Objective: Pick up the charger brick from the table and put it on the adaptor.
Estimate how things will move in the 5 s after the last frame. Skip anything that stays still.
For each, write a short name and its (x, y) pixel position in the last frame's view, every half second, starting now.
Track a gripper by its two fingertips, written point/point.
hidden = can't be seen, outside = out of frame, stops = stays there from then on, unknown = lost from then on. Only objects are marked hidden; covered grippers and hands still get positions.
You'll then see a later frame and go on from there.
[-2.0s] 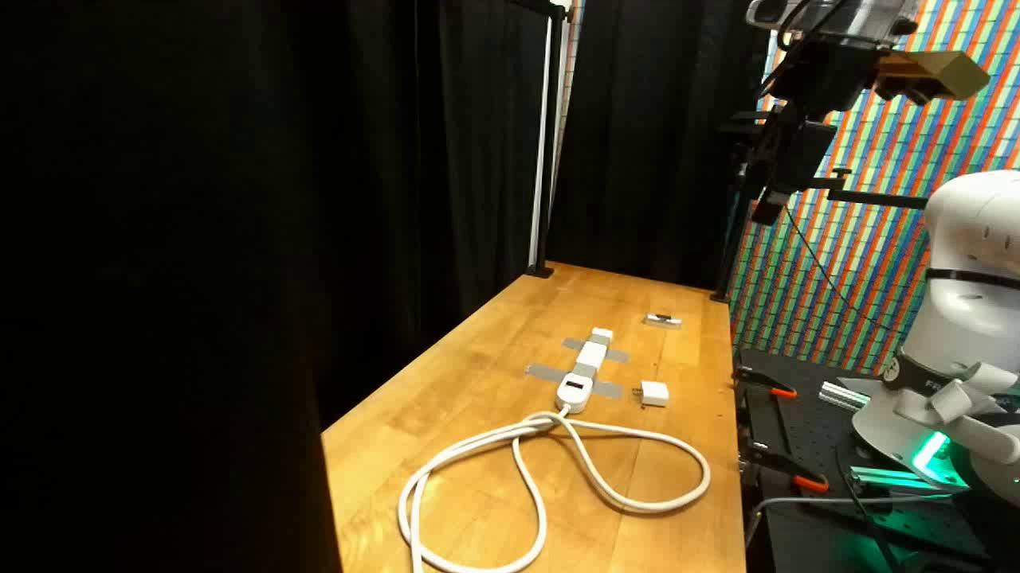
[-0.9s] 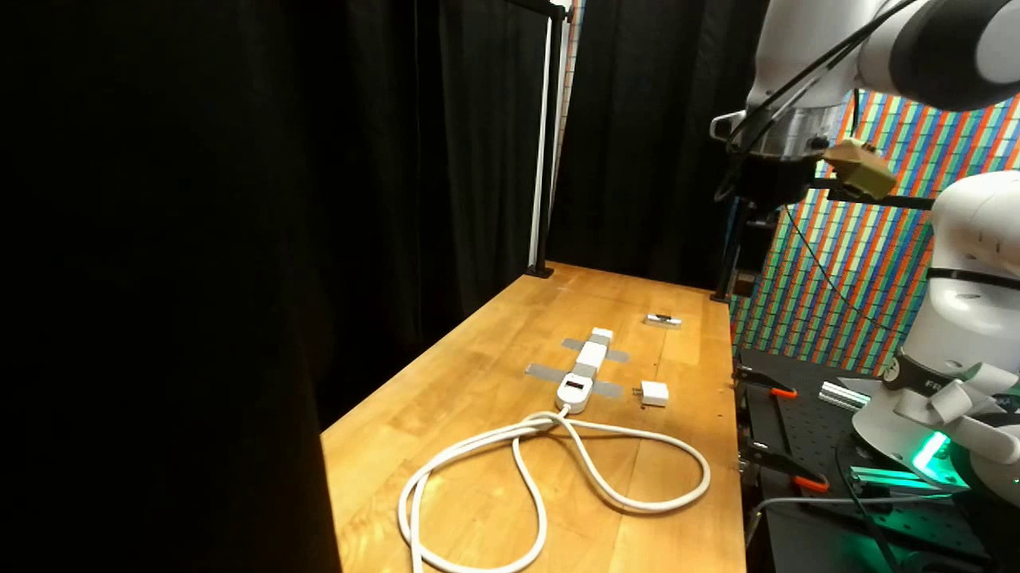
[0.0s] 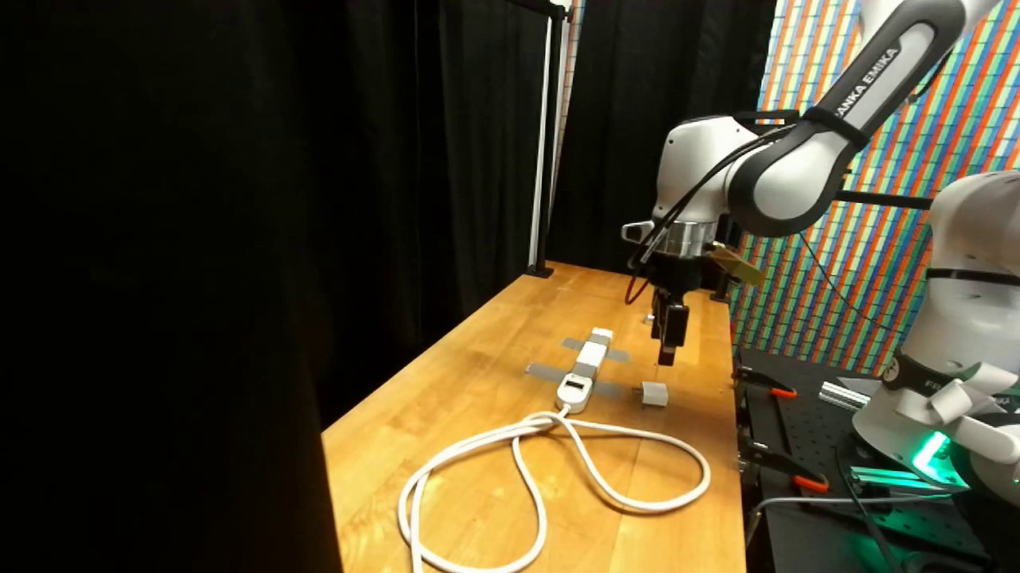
white charger brick: (653, 393) (653, 393) (653, 393) (653, 393) (656, 397) (662, 402) (689, 361) (672, 295) (661, 283) (649, 270) hidden
gripper: (657, 338)/(665, 363) (667, 376)/(674, 404) (666, 372)/(669, 403) (659, 376)/(660, 405) (657, 391)/(657, 407) (666, 401)/(672, 416) (697, 356)/(705, 371) (677, 279)/(687, 295) (666, 267)/(678, 281) (652, 255)/(668, 266) (610, 278)/(630, 285)

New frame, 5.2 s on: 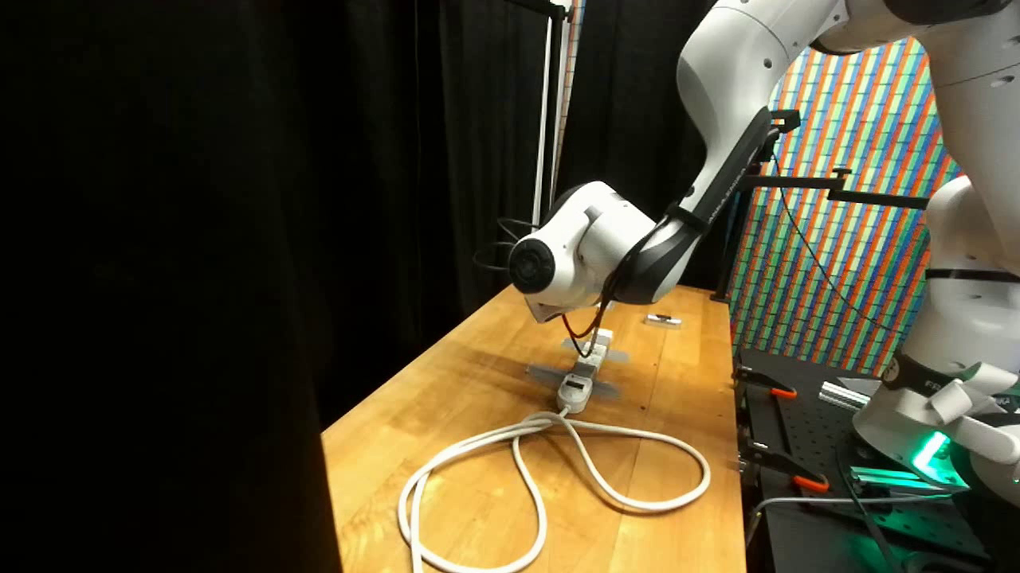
gripper: (595, 288)/(616, 293) (572, 297)/(593, 296) (577, 312)/(598, 310) (581, 315)/(603, 315) (588, 322)/(609, 325) stops

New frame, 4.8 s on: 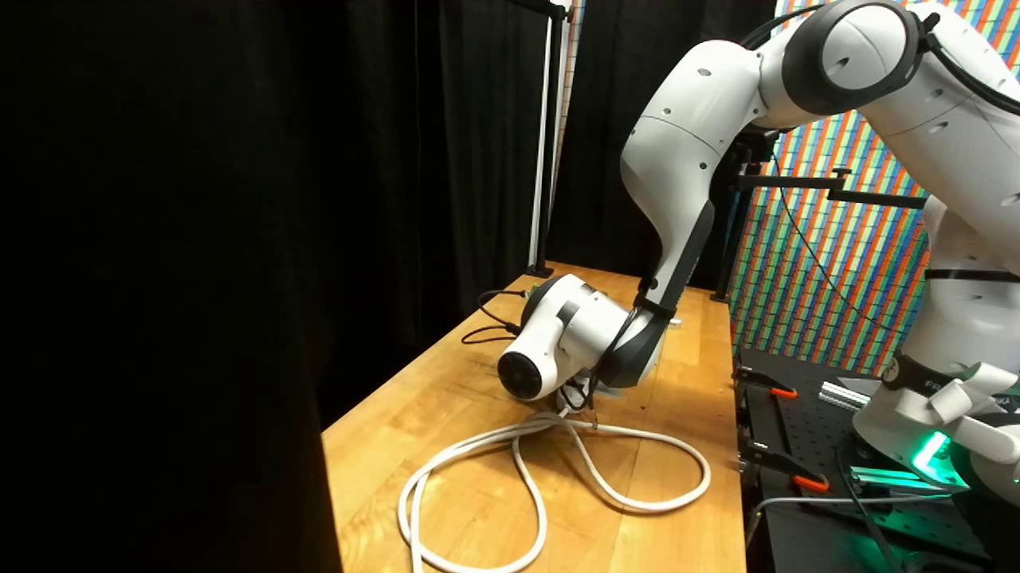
gripper: (583, 326)/(604, 329) (583, 326)/(604, 329) (583, 326)/(603, 328) (582, 325)/(603, 327) (580, 327)/(601, 328) (580, 328)/(601, 329) (571, 336)/(610, 339) (570, 311)/(612, 316) (568, 280)/(608, 285) (569, 294)/(610, 296) (587, 312)/(621, 309)

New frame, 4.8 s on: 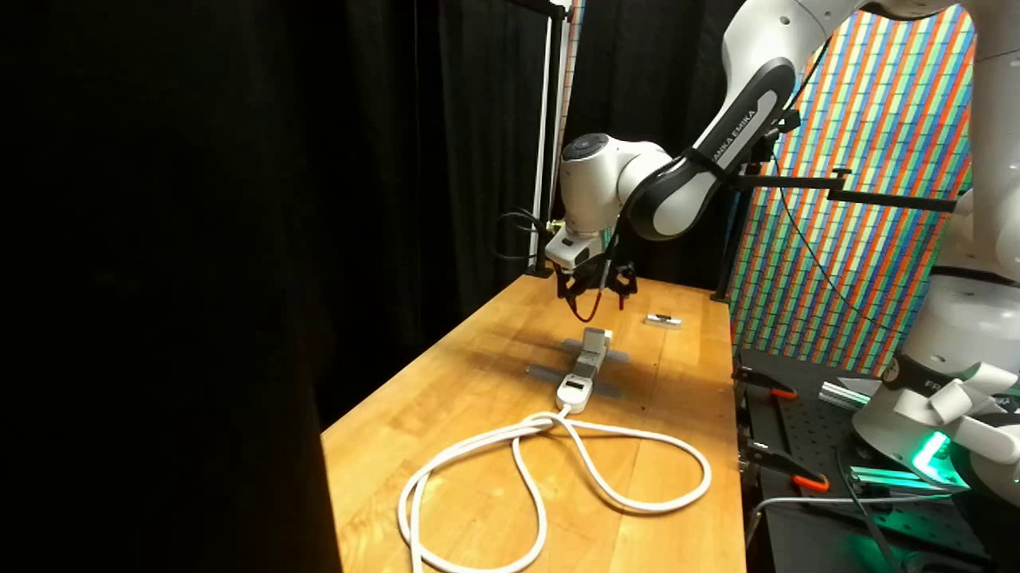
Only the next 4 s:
gripper: (576, 308)/(618, 305) (596, 317)/(616, 315) (603, 316)/(603, 316) (597, 317)/(597, 317) (594, 328)/(594, 328) (593, 328)/(593, 328) (593, 333)/(593, 333) (593, 333)/(594, 333) (591, 323)/(615, 324)

